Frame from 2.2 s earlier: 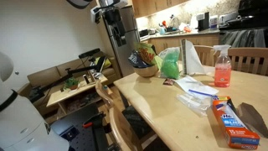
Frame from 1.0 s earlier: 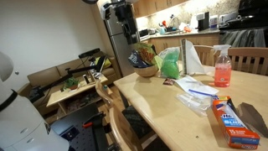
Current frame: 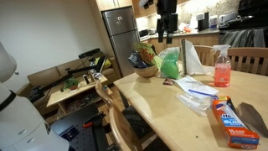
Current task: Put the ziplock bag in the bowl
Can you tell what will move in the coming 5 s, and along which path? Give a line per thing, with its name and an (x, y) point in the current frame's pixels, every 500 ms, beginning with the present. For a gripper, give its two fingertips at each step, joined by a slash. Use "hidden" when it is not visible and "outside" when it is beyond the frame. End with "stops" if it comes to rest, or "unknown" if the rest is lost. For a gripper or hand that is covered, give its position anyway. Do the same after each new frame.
gripper: (169, 44)/(161, 43) (176, 52)/(169, 50) (175, 58)/(169, 54) (184, 82)/(181, 74) (201, 94)/(202, 84) (202, 94)/(203, 85) (209, 100)/(213, 90) (202, 110)/(207, 101) (201, 101)/(204, 93) (203, 101)/(205, 93) (203, 102)/(205, 94)

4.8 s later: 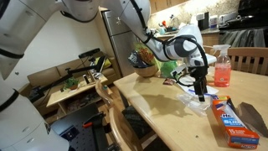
clear ziplock bag with blue zipper: (196, 102) (196, 102) (196, 102) (196, 101) (197, 99) (196, 92) (191, 83) (188, 85) (181, 87) (178, 75) (175, 69)
gripper: (203, 101)/(205, 93) (203, 102)/(205, 94) (206, 102)/(207, 94) (208, 104)/(210, 95) (212, 105)/(213, 99) (214, 90)/(214, 89) (206, 71)/(206, 71) (204, 78)/(204, 78) (196, 81)/(196, 81) (191, 66)/(191, 66) (188, 56)/(188, 56)

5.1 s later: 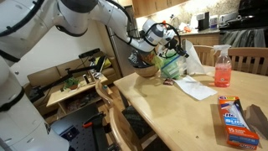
clear ziplock bag with blue zipper: (175, 68) (173, 68) (162, 68) (157, 66) (158, 63) (159, 57) (158, 55) (158, 53) (158, 50) (159, 47) (159, 41)
gripper: (188, 56)/(188, 56) (187, 57)/(187, 57) (168, 57)/(168, 57) (161, 54)/(161, 54) (161, 50)/(161, 50) (162, 44)/(162, 44) (158, 42)/(158, 42) (158, 43)/(158, 43) (157, 43)/(157, 43) (159, 32)/(159, 31) (161, 25)/(161, 25)

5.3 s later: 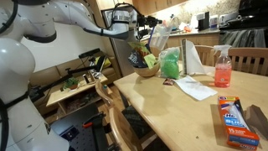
clear ziplock bag with blue zipper: (160, 36) (157, 39) (156, 40) (149, 38) (135, 35) (133, 38) (136, 44) (137, 48) (136, 50) (136, 51) (136, 53)
gripper: (161, 22)/(161, 21) (160, 25)/(159, 25) (159, 26)/(159, 26) (150, 24)/(150, 23) (139, 19)/(139, 19) (137, 25)/(137, 24) (140, 34)/(140, 33) (142, 40)/(142, 39) (139, 46)/(139, 46) (141, 50)/(141, 50) (138, 52)/(138, 52)

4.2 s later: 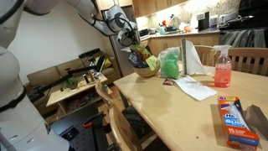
clear ziplock bag with blue zipper: (136, 50) (136, 52) (137, 54) (138, 55) (139, 57) (142, 60) stops
yellow-green snack bag: (144, 56) (144, 57) (144, 59) (145, 60) (147, 62) stops
gripper: (140, 47)/(140, 47) (140, 51)/(140, 51) (138, 53)/(138, 53) (139, 54)/(139, 54) (141, 60)/(141, 60) (146, 66)/(146, 66) (147, 64)/(147, 64) (147, 65)/(147, 65) (147, 67)/(147, 64) (147, 68)/(147, 63) (146, 66)/(146, 62)

